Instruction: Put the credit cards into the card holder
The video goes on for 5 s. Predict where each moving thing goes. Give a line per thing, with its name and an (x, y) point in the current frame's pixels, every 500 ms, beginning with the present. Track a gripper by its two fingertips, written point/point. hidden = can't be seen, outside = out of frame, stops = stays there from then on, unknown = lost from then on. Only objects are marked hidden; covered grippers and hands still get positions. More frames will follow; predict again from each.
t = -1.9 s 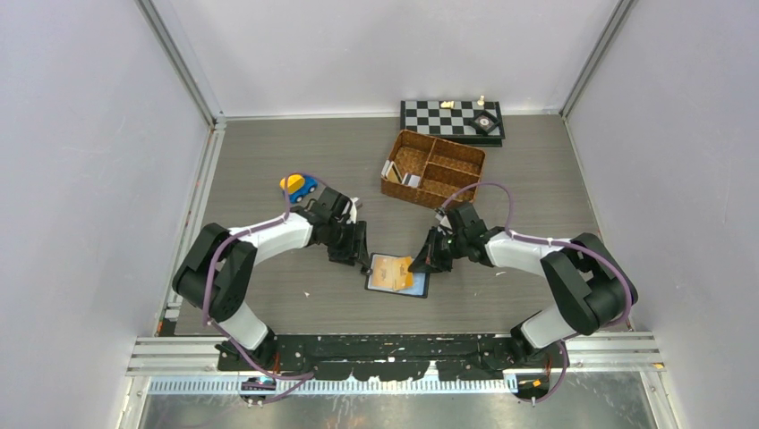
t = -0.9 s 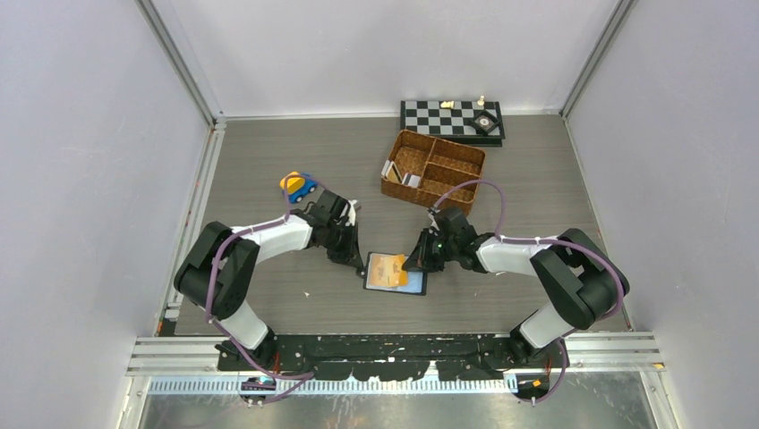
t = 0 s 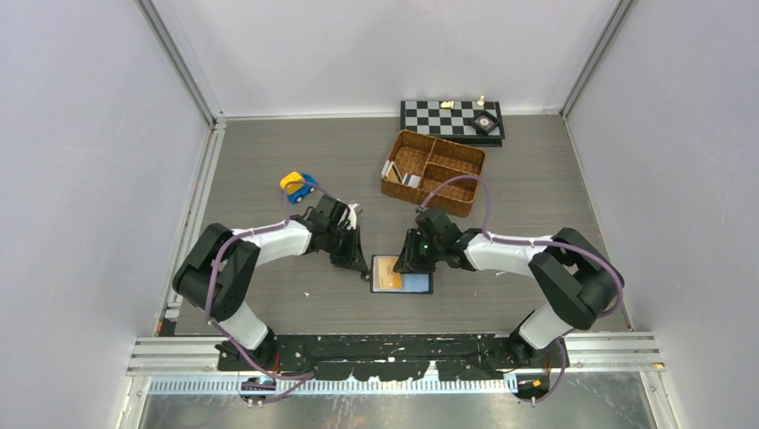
robot's left gripper: (365, 269)/(366, 269) (366, 270)/(367, 270) (366, 270)/(367, 270) (365, 271)/(366, 271) (365, 271)/(366, 271) (365, 271)/(366, 271) (365, 271)/(366, 271) (365, 271)/(366, 271) (365, 271)/(366, 271) (352, 268)/(365, 267) (361, 189)/(383, 190)
robot's right gripper: (395, 269)/(401, 270) (395, 276)/(406, 279) (384, 281)/(397, 283) (391, 276)/(410, 277) (408, 275)/(428, 278) (408, 280)/(426, 282) (396, 278)/(412, 280) (377, 272)/(392, 273) (374, 263)/(388, 264) (405, 229)/(426, 232) (415, 178)/(438, 183)

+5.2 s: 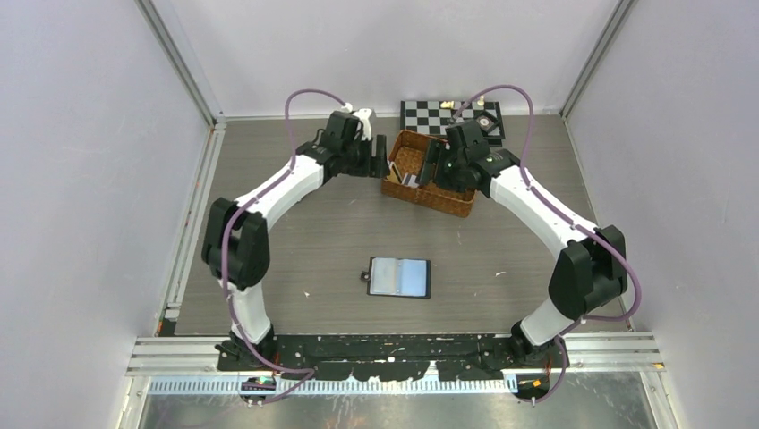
orange credit card with black stripe: (395, 173) (394, 174) (392, 174) (387, 173) (383, 173) (381, 173) (379, 174) stops
brown wicker basket: (433, 173) (432, 173) (430, 174) (427, 176) (424, 176) (423, 177) (422, 177) stops
robot's left gripper: (366, 170)/(389, 172) (374, 164)/(399, 169) (372, 164)/(391, 170) (373, 162)/(385, 167) (374, 164)/(381, 167) (372, 166)/(379, 168) (367, 160)/(376, 163) (365, 163)/(384, 171) (358, 166)/(377, 174) (356, 163)/(375, 172) (361, 162)/(370, 166)
robot's right gripper: (419, 180)/(441, 186) (437, 195)/(460, 201) (440, 201)/(462, 208) (438, 202)/(461, 209) (438, 203)/(459, 210) (437, 204)/(459, 211) stops

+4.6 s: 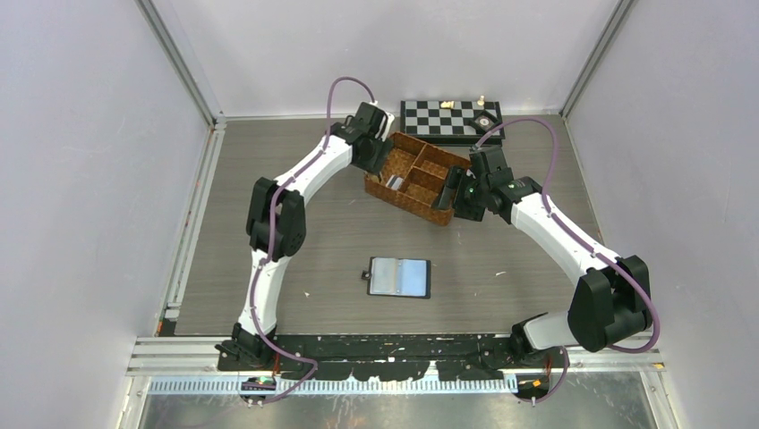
orange credit card with black stripe: (376, 174) (373, 170) (368, 168) (373, 184) (386, 219) (395, 239) (401, 246) (410, 275) (406, 276) (402, 274) (398, 272)
robot's left gripper: (356, 162)/(375, 170) (363, 163)/(368, 165) (365, 160)/(366, 161) (367, 168)/(368, 169) (384, 220)/(385, 220) (391, 230)/(391, 231) (364, 237)/(381, 243) (352, 258)/(372, 258) (357, 264)/(374, 264) (360, 269)/(370, 269) (362, 271)/(366, 271)
robot's right gripper: (434, 206)/(455, 213) (434, 206)/(454, 214) (434, 207)/(454, 214) (428, 205)/(448, 210) (413, 221)/(426, 219) (399, 242)/(406, 240) (407, 252)/(407, 252) (413, 278)/(413, 278) (409, 277)/(409, 277) (409, 279)/(409, 279) (403, 275)/(403, 275)

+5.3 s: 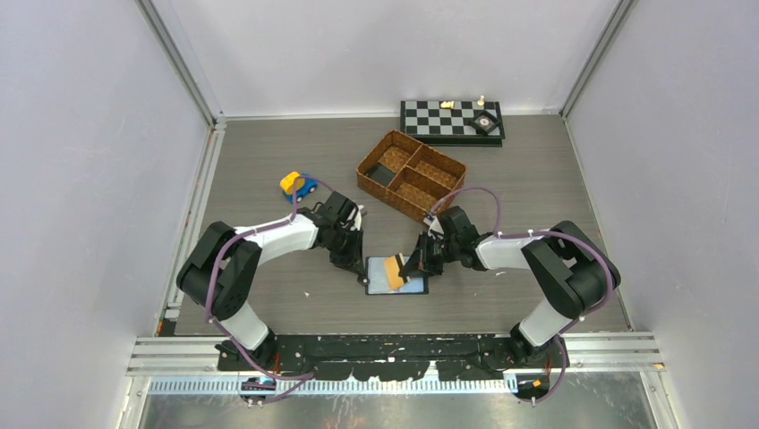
robot's left gripper: (362, 272)/(364, 272) (362, 272)/(363, 272) (363, 272)/(364, 272) (363, 273)/(364, 273) (364, 274)/(365, 274) (353, 262)/(370, 263) (353, 277)/(377, 283) (355, 276)/(364, 279) (356, 270)/(358, 271) (361, 255)/(362, 255) (391, 278)/(395, 279)
robot's right gripper: (401, 274)/(401, 274) (396, 276)/(396, 277) (398, 275)/(406, 277) (393, 279)/(404, 280) (384, 283)/(394, 284) (392, 262)/(412, 261) (418, 251)/(438, 254) (422, 251)/(441, 255) (423, 253)/(441, 256) stops

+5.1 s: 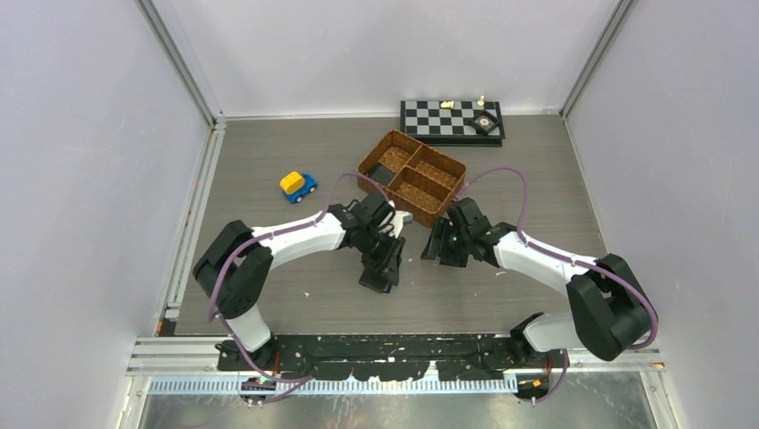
black card holder: (381, 271) (379, 271) (379, 271) (380, 271) (381, 270) (384, 269) (390, 271) (394, 281) (397, 282) (401, 282) hidden
robot's left gripper: (391, 279)/(398, 281) (383, 257)/(405, 266) (360, 257)/(375, 257) (359, 263)/(370, 264) (362, 263)/(373, 263) (376, 267)/(382, 266) (386, 257)/(387, 258) (390, 273)/(391, 273) (387, 275)/(388, 276) (365, 253)/(380, 259) (347, 249)/(367, 247)
robot's right gripper: (423, 256)/(440, 261) (423, 254)/(440, 259) (407, 257)/(424, 262) (390, 268)/(407, 272) (395, 274)/(398, 275) (399, 275)/(400, 275) (399, 255)/(415, 255) (395, 261)/(405, 259) (392, 266)/(398, 265) (403, 266)/(405, 266) (408, 246)/(410, 244)

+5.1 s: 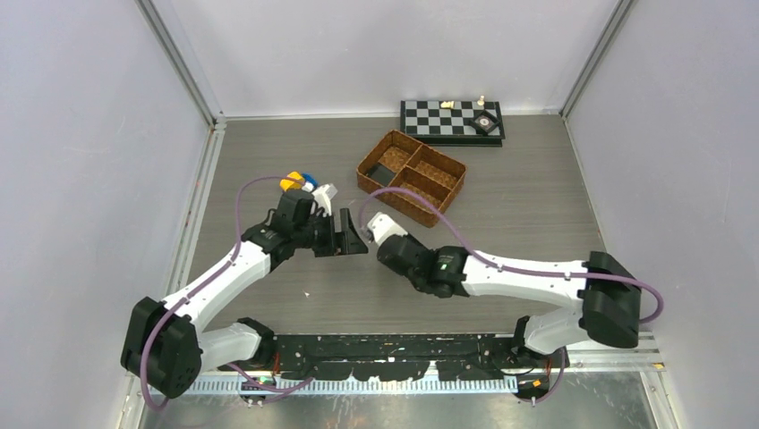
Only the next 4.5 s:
robot's left gripper: (346, 251)/(367, 248) (343, 266)/(363, 261) (362, 284)/(380, 283) (396, 300)/(409, 301) (391, 293)/(405, 293) stops
robot's right gripper: (406, 249)/(409, 246) (386, 282)/(409, 261) (408, 276)/(429, 278) (420, 282)/(437, 287) (424, 275)/(438, 278) (427, 279)/(436, 280) (430, 279)/(432, 279) (434, 281)/(434, 281) (423, 283)/(423, 283) (415, 288)/(415, 288)

